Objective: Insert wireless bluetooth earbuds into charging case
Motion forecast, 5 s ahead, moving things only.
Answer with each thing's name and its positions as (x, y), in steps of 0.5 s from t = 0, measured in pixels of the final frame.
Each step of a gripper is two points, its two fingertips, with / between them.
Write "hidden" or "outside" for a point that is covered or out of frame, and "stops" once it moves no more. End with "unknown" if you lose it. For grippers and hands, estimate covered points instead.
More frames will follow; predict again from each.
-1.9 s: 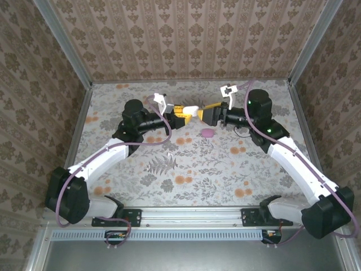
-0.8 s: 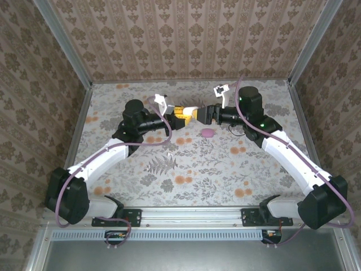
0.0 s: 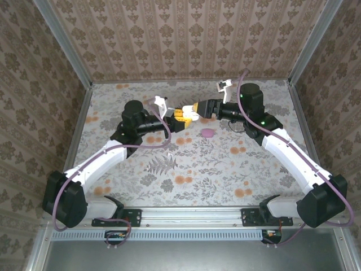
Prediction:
white charging case: (190, 113) (173, 111) (157, 110) (153, 111) (153, 111) (153, 111) (155, 110) stops
white earbud: (169, 154) (169, 154) (169, 154) (169, 154) (169, 154) hidden hidden hidden (181, 163) hidden hidden
robot's left gripper: (190, 115)/(191, 119) (172, 114)/(174, 117) (154, 113)/(157, 116) (152, 115)/(155, 118) (151, 115)/(155, 117) (151, 114)/(155, 117) (156, 114)/(159, 117) stops
robot's right gripper: (194, 104)/(203, 102) (205, 103)/(213, 104) (178, 135)/(186, 134) (165, 148)/(171, 146) (164, 154)/(168, 151) (167, 154)/(170, 152) (190, 157)/(194, 156) (184, 155)/(193, 155) (176, 159)/(185, 159) (182, 162)/(188, 160) (183, 162)/(190, 159)

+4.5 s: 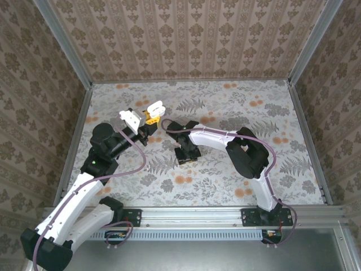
white charging case: (156, 110) (156, 110) (156, 110) (156, 110) (157, 110) (159, 110) (160, 110) (161, 110) (162, 110) (163, 110) (170, 113)
robot's left gripper: (155, 113)/(158, 116) (155, 113)/(158, 116) (154, 113)/(157, 116) (154, 113)/(157, 116) (154, 113)/(157, 116) (155, 113)/(158, 116) (160, 114)/(163, 116) (160, 114)/(163, 116) (160, 113)/(163, 116) (160, 113)/(163, 116) (168, 116)/(171, 118)
robot's right gripper: (182, 162)/(188, 160) (183, 162)/(190, 159) (178, 158)/(186, 153) (178, 160)/(185, 154) (180, 160)/(185, 156) (185, 158)/(190, 155) (208, 161)/(214, 161) (207, 162)/(214, 160) (208, 161)/(214, 159) (208, 161)/(214, 160) (208, 147)/(213, 146)

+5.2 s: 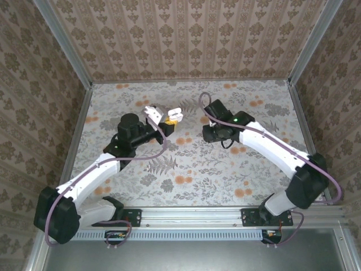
white charging case: (175, 115) (184, 118) (185, 117) (185, 117) (185, 117) (184, 117) (184, 117) (184, 117) (184, 115) stops
robot's left gripper: (174, 119)/(176, 121) (182, 122)/(185, 124) (184, 120)/(186, 123) (184, 120)/(186, 123) (183, 120)/(186, 122) (183, 120)/(185, 122) (183, 120)/(185, 123) (183, 120)/(185, 123) (183, 117)/(185, 120) stops
robot's right gripper: (206, 133)/(211, 132) (197, 110)/(202, 109) (191, 107)/(196, 105) (188, 107)/(194, 105) (186, 109)/(191, 107) (185, 111)/(190, 109) (184, 113)/(190, 110) (183, 114)/(190, 110) (184, 111)/(193, 109) (181, 111)/(192, 109) (192, 105)/(199, 104)

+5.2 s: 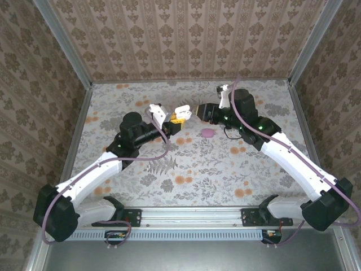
white charging case: (183, 113) (167, 109) (159, 109) (159, 109) (161, 109) (161, 109) (161, 109) (161, 109) (161, 109) (165, 108) (170, 108)
white earbud: (180, 116) (165, 113) (157, 114) (158, 114) (159, 113) (159, 113) (159, 113) (159, 113) (159, 113) (164, 113) (168, 112)
robot's left gripper: (182, 116)/(184, 119) (162, 112)/(165, 115) (157, 113)/(160, 116) (158, 113)/(162, 116) (159, 113)/(162, 116) (159, 113)/(162, 116) (159, 113)/(162, 116) (159, 113)/(162, 116) (159, 113)/(162, 116) (160, 112)/(164, 115) (168, 112)/(171, 115)
robot's right gripper: (198, 106)/(205, 106) (186, 130)/(194, 131) (143, 148)/(149, 148) (141, 161)/(146, 161) (143, 168)/(148, 166) (142, 171)/(149, 167) (141, 169)/(147, 165) (141, 170)/(146, 165) (142, 170)/(146, 165) (154, 167)/(158, 164) (190, 161)/(195, 161)

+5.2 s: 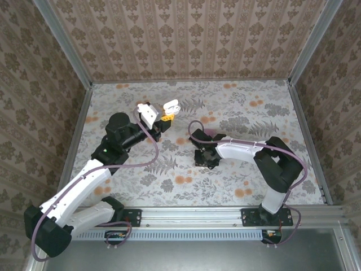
white charging case: (172, 108) (172, 108) (172, 108) (172, 108) (172, 108) (172, 108) (176, 110) (182, 109) (188, 108) (191, 109) (192, 109)
white earbud: (170, 112) (170, 112) (170, 112) (170, 112) (170, 112) (170, 112) (174, 113) (180, 112) (186, 111) (188, 111) (190, 112)
robot's left gripper: (170, 111)/(173, 114) (170, 111)/(173, 114) (170, 111)/(173, 114) (170, 111)/(173, 114) (170, 111)/(173, 114) (170, 111)/(173, 114) (174, 113)/(177, 116) (180, 112)/(183, 115) (187, 111)/(189, 113) (191, 111)/(193, 114) (193, 112)/(195, 114)
robot's right gripper: (198, 162)/(204, 162) (195, 160)/(203, 158) (198, 163)/(205, 161) (197, 163)/(204, 161) (197, 163)/(204, 161) (198, 163)/(203, 161) (204, 146)/(209, 146) (211, 126)/(217, 126) (209, 111)/(214, 111) (201, 103)/(206, 104) (192, 101)/(196, 102)

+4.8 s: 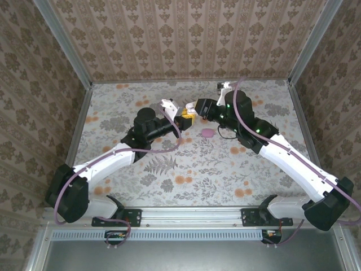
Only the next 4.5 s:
robot's right gripper: (196, 100)/(200, 101) (188, 102)/(193, 102) (188, 102)/(193, 103) (188, 103)/(192, 103) (188, 105)/(194, 105) (188, 106)/(195, 106) (189, 106)/(195, 106) (193, 103)/(198, 103) (192, 107)/(195, 107) (190, 108)/(193, 108)

